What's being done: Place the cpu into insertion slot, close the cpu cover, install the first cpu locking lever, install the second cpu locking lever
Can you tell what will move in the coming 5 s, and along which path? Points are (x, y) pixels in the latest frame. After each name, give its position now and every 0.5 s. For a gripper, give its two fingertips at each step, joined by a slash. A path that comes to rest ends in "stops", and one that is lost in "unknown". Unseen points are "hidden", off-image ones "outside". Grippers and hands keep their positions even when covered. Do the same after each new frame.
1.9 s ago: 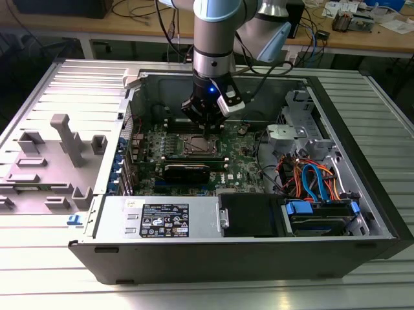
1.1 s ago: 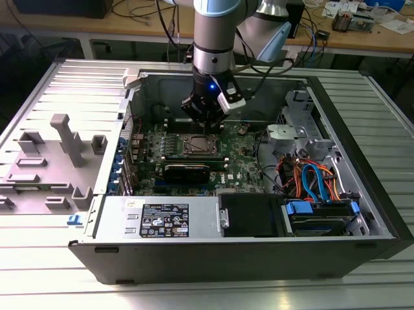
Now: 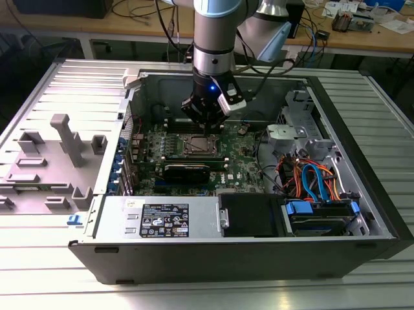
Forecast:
gripper: (207, 134)/(207, 134) (207, 137)/(207, 137) (207, 139)/(207, 139) (207, 137)/(207, 137) (207, 138)/(207, 138) (207, 141)/(207, 141) (208, 140)/(207, 140) (208, 143)/(208, 143) (208, 144)/(208, 144) stops

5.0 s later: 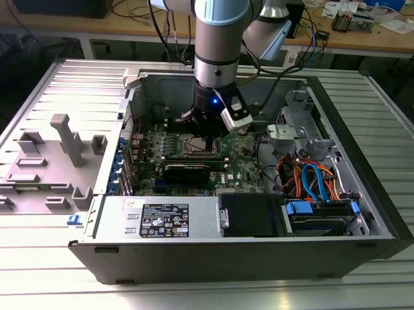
gripper: (208, 147)/(208, 147) (208, 147)/(208, 147) (207, 147)/(207, 147) (207, 147)/(207, 147) (207, 147)/(207, 147) (207, 147)/(207, 147) (207, 147)/(207, 147) (204, 148)/(203, 148) (200, 149)/(200, 149) (196, 149)/(196, 149) (195, 150)/(195, 150)

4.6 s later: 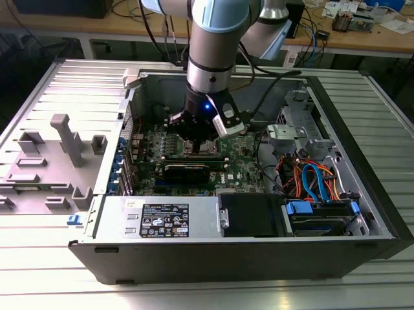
gripper: (196, 149)/(196, 149) (195, 150)/(195, 150) (186, 150)/(186, 150) stops

